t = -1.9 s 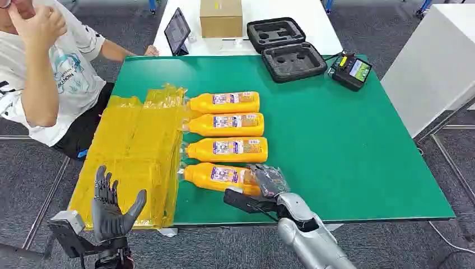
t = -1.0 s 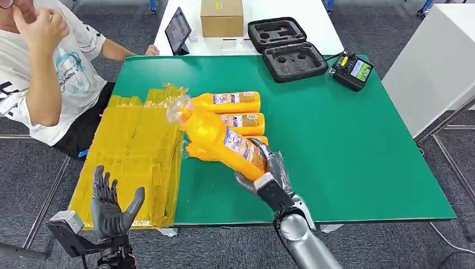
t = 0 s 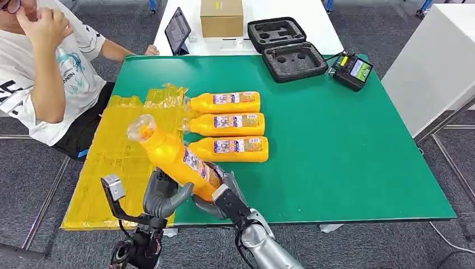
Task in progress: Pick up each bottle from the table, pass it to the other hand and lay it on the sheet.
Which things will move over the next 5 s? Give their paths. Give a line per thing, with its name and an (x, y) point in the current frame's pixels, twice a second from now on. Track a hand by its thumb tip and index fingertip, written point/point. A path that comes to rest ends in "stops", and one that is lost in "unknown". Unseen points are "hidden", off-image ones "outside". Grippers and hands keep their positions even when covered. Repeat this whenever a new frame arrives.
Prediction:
orange detergent bottle: (178, 160) (168, 172) (165, 177) (166, 176) (159, 170) (120, 152) (139, 143) (140, 152) (135, 155) (130, 158) (125, 161)
left robot hand: (190, 186)/(171, 158) (187, 181)/(169, 144) (184, 183)/(167, 151) (184, 182)/(171, 158) (179, 175)/(165, 153) (148, 158)/(123, 137) (151, 155)/(141, 126) (152, 165)/(151, 137) (146, 169)/(146, 140) (140, 172)/(142, 144) (134, 176)/(138, 147)
right robot hand: (194, 198)/(207, 163) (186, 210)/(192, 172) (182, 213)/(190, 178) (182, 212)/(190, 177) (186, 210)/(196, 161) (217, 202)/(231, 120) (192, 207)/(216, 122) (177, 201)/(199, 124) (176, 205)/(194, 129) (175, 210)/(189, 134) (174, 214)/(184, 138)
human hand on the left: (18, 13)/(59, 13) (19, 9)/(59, 13) (17, 12)/(60, 15) (20, 13)/(61, 18) (30, 21)/(66, 26) (75, 42)/(83, 49) (77, 45)/(85, 51) (82, 49)/(91, 54) (83, 57)/(91, 61) (84, 64)/(92, 68) (85, 72)/(92, 76)

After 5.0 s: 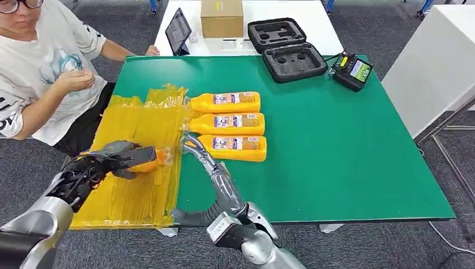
orange detergent bottle: (125, 161) (137, 173) (137, 173) (137, 173) (118, 144) (117, 114) (133, 94) stops
left robot hand: (134, 176)/(138, 147) (154, 183)/(165, 145) (160, 167)/(162, 140) (104, 118)/(51, 94) (92, 116)/(24, 92) (88, 115)/(10, 91) (93, 114)/(19, 91) (96, 116)/(24, 94) (99, 118)/(28, 97) (101, 120)/(34, 99) (103, 121)/(39, 101)
right robot hand: (174, 214)/(184, 138) (171, 213)/(185, 137) (171, 215)/(183, 140) (190, 198)/(189, 146) (221, 178)/(226, 129) (240, 165)/(249, 125) (239, 164)/(245, 134) (239, 164)/(244, 134) (239, 163)/(245, 135) (239, 164)/(244, 137) (238, 166)/(243, 141)
human hand on the left: (85, 72)/(92, 76) (85, 79)/(91, 85) (75, 87)/(82, 92) (82, 106)/(88, 113) (78, 114)/(79, 125) (87, 105)/(87, 117) (88, 88)/(93, 94) (99, 109)/(101, 116) (100, 110)/(102, 117) (101, 112)/(103, 119) (102, 113)/(103, 119)

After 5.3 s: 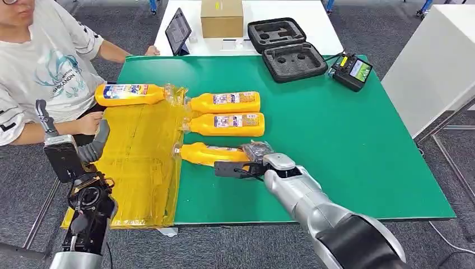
orange detergent bottle: (219, 155) (217, 155) (211, 146) (211, 121) (225, 102) (199, 128) (178, 141) (167, 148) (158, 154) stops
left robot hand: (104, 122)/(41, 102) (104, 122)/(41, 102) (105, 124)/(43, 105) (105, 137)/(54, 120) (112, 155)/(78, 138) (159, 156)/(136, 128) (170, 157)/(148, 129) (173, 160)/(153, 131) (175, 161)/(156, 131) (174, 161)/(157, 132) (173, 161)/(159, 134)
right robot hand: (237, 169)/(242, 145) (235, 169)/(239, 145) (232, 162)/(234, 137) (230, 149)/(236, 120) (236, 143)/(251, 111) (217, 163)/(228, 130) (199, 176)/(207, 141) (188, 183)/(196, 148) (179, 186)/(188, 153) (177, 186)/(187, 153) (175, 186)/(186, 152)
human hand on the left: (102, 113)/(103, 119) (102, 113)/(103, 119) (102, 113)/(103, 119) (97, 109)/(99, 116) (85, 96)/(90, 103) (76, 71)/(84, 78) (58, 64)/(68, 63) (29, 51)/(37, 39) (3, 46)/(11, 32) (31, 67)/(46, 63) (101, 107)/(102, 113)
human hand on the right: (149, 54)/(158, 54) (149, 54)/(158, 54) (149, 54)/(158, 54) (150, 54)/(158, 53) (151, 56)/(158, 54) (154, 60)/(161, 58) (156, 60)/(163, 58) (157, 62)/(163, 59) (157, 62)/(163, 59) (156, 59)/(162, 57) (155, 53)/(161, 52)

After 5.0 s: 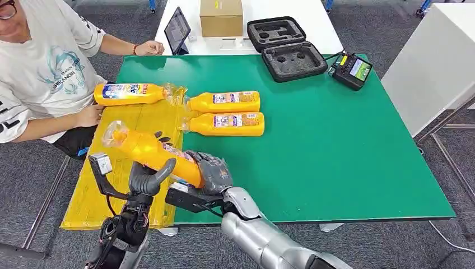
orange detergent bottle: (156, 155) (156, 153) (150, 152) (140, 151) (131, 135) (136, 138) (133, 150) (125, 154) (122, 156) (123, 161) (123, 162)
orange detergent bottle: (225, 124) (225, 124) (225, 124) (225, 124) (225, 124) (225, 124) (225, 124) (225, 124) (225, 124) (225, 124) (233, 164)
orange detergent bottle: (223, 103) (223, 103) (223, 103) (223, 103) (223, 103) (223, 103) (223, 103) (223, 103) (223, 103) (223, 103) (233, 122)
left robot hand: (173, 161)/(159, 134) (173, 158)/(160, 132) (167, 156)/(153, 130) (155, 153)/(139, 129) (148, 143)/(126, 115) (150, 150)/(143, 123) (142, 164)/(151, 139) (134, 169)/(145, 143) (132, 171)/(143, 143) (142, 169)/(149, 140) (117, 142)/(108, 132)
right robot hand: (175, 186)/(186, 152) (176, 194)/(183, 151) (183, 192)/(187, 142) (194, 183)/(197, 125) (212, 198)/(228, 106) (156, 230)/(160, 131) (110, 245)/(101, 163) (107, 243)/(97, 170) stops
human hand on the left: (101, 107)/(102, 113) (101, 107)/(102, 113) (102, 107)/(102, 113) (102, 107)/(102, 113) (102, 107)/(102, 113) (102, 107)/(102, 113) (102, 107)/(102, 113) (102, 107)/(102, 112) (102, 107)/(102, 113) (80, 60)/(88, 68) (170, 135)/(170, 148)
human hand on the right: (155, 53)/(161, 52) (156, 54)/(162, 53) (156, 54)/(162, 52) (156, 53)/(161, 52) (156, 53)/(161, 52) (156, 53)/(161, 52) (156, 53)/(161, 52) (155, 52)/(162, 51) (154, 51)/(161, 50) (148, 48)/(160, 47) (177, 102)/(192, 103)

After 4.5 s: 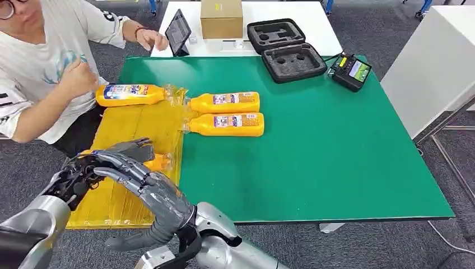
orange detergent bottle: (123, 161) (123, 162) (123, 163) (123, 164) (122, 164) (122, 164) (122, 163) (123, 162) (122, 152) (125, 133) (131, 114)
orange detergent bottle: (225, 124) (233, 164) (237, 190) (234, 196) (232, 200) (232, 201) (234, 197) (234, 198) (234, 196) (224, 191) (209, 184)
orange detergent bottle: (223, 103) (233, 122) (238, 140) (233, 159) (230, 170) (230, 168) (229, 164) (229, 162) stops
left robot hand: (142, 169)/(149, 140) (117, 142)/(108, 132) (93, 125)/(68, 129) (71, 123)/(29, 133) (47, 133)/(4, 147) (22, 160)/(0, 175) (4, 175)/(0, 201) (6, 175)/(0, 201) (9, 173)/(0, 200) (19, 172)/(0, 196) (34, 171)/(0, 191)
right robot hand: (108, 243)/(96, 171) (108, 244)/(96, 173) (108, 244)/(97, 174) (110, 243)/(100, 173) (143, 232)/(133, 170) (223, 207)/(208, 163) (239, 215)/(226, 172) (241, 216)/(228, 176) (242, 215)/(233, 178) (235, 213)/(228, 176) (223, 210)/(217, 169)
human hand on the left: (80, 60)/(88, 68) (170, 135)/(170, 148) (218, 181)/(217, 197) (205, 181)/(209, 200) (194, 182)/(200, 203) (186, 184)/(189, 206) (167, 175)/(173, 196) (123, 153)/(125, 170) (94, 137)/(97, 159) (89, 124)/(96, 148) (90, 107)/(100, 131)
human hand on the right: (148, 48)/(160, 47) (177, 102)/(192, 103) (192, 139)/(207, 143) (187, 150)/(199, 155) (184, 157)/(193, 163) (182, 160)/(191, 165) (179, 156)/(189, 161) (162, 139)/(171, 143) (107, 90)/(115, 94) (95, 62)/(103, 64) (125, 56)/(132, 58)

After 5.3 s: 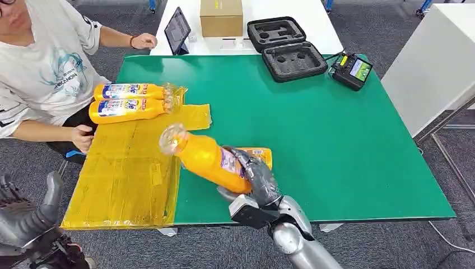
orange detergent bottle: (210, 161) (244, 138) (236, 146) (187, 157) (163, 174) (156, 181) (154, 183) (160, 177) (159, 176) (128, 158) (89, 136)
left robot hand: (54, 174)/(5, 177) (110, 175)/(77, 155) (159, 179)/(139, 146) (192, 182)/(177, 152) (186, 185)/(177, 154) (168, 179)/(153, 151) (163, 177)/(146, 149) (173, 176)/(159, 147) (175, 175)/(161, 146) (150, 157)/(123, 131) (118, 135)/(77, 113)
right robot hand: (219, 189)/(224, 147) (236, 169)/(260, 135) (229, 175)/(251, 144) (192, 192)/(205, 152) (179, 206)/(180, 165) (170, 210)/(172, 172) (167, 210)/(169, 173) (169, 208)/(174, 168) (167, 208)/(174, 165) (173, 207)/(183, 146) (180, 205)/(195, 123)
human hand on the left: (91, 129)/(93, 138) (95, 134)/(94, 144) (95, 134)/(94, 143) (94, 135)/(93, 144) (92, 133)/(92, 142) (83, 123)/(89, 131) (67, 103)/(78, 110) (64, 95)/(76, 102) (63, 93)/(77, 102) (64, 104)/(75, 113) (65, 119)/(73, 127)
human hand on the right: (148, 46)/(154, 47) (157, 54)/(163, 53) stops

